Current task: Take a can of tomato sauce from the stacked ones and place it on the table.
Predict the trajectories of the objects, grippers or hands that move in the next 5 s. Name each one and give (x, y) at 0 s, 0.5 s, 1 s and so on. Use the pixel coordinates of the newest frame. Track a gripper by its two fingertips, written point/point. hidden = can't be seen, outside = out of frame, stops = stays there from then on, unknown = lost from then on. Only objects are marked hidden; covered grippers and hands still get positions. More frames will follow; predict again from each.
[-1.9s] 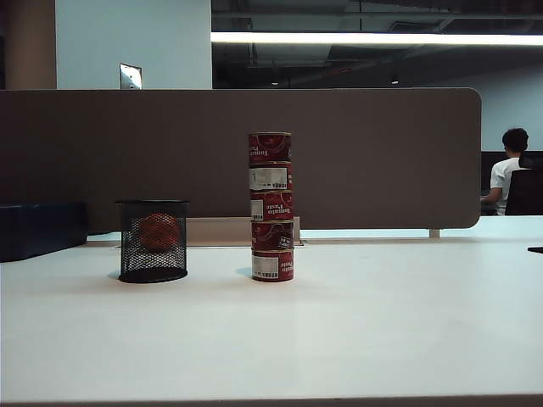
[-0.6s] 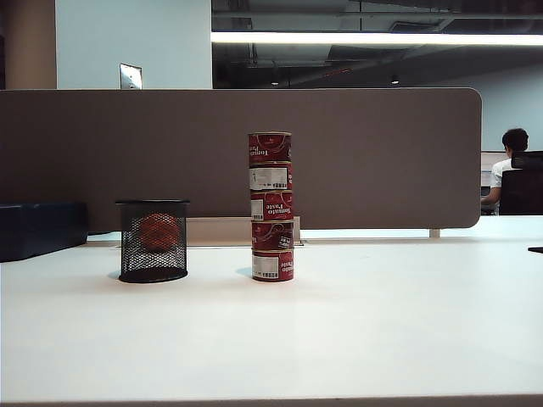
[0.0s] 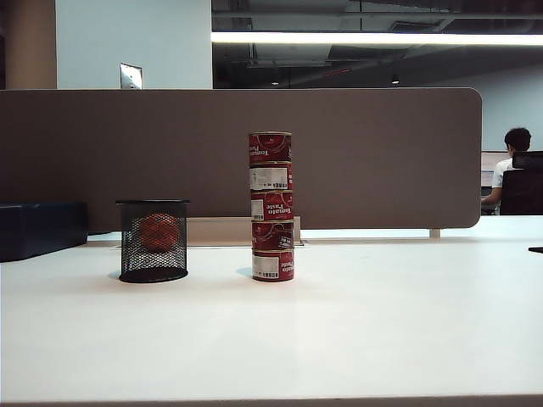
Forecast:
robot's right gripper: outside outside outside outside/(364, 36) (276, 24)/(323, 74) (257, 77)/(303, 117) (238, 102)/(286, 138) (241, 121)/(290, 152) (242, 122)/(291, 153) (249, 130)/(288, 154) (250, 130)/(287, 153)

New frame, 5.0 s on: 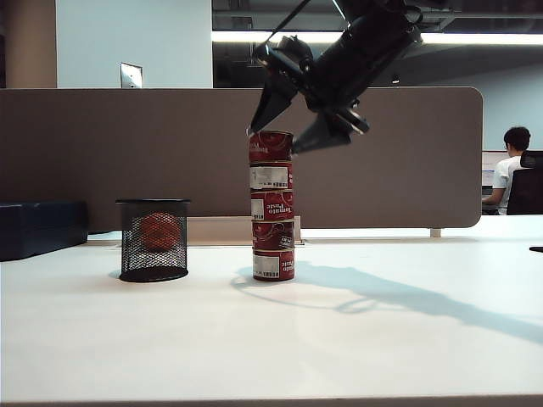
red tomato paste can: (271, 146) (270, 145) (278, 134) (288, 121) (310, 107) (369, 87) (422, 68) (486, 72) (519, 129) (536, 216) (541, 261)
robot's right gripper: (250, 130)/(286, 152) (252, 129)/(283, 148) (251, 124)/(282, 143) (252, 105)/(280, 123) (292, 87)/(320, 103) (356, 70)/(387, 85) (405, 51)/(437, 65) (469, 47)/(508, 62) (499, 97)/(541, 112) (514, 193)/outside (530, 233)/outside

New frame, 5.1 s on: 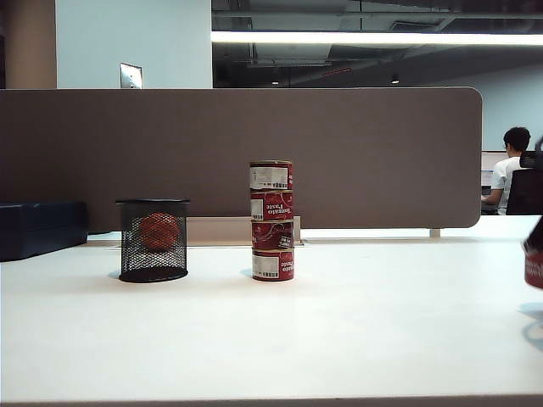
red tomato paste can: (541, 268) (541, 289) (541, 294) stops
robot's right gripper: (536, 243)/outside outside (539, 271)/outside (513, 180)/outside outside outside outside outside outside stops

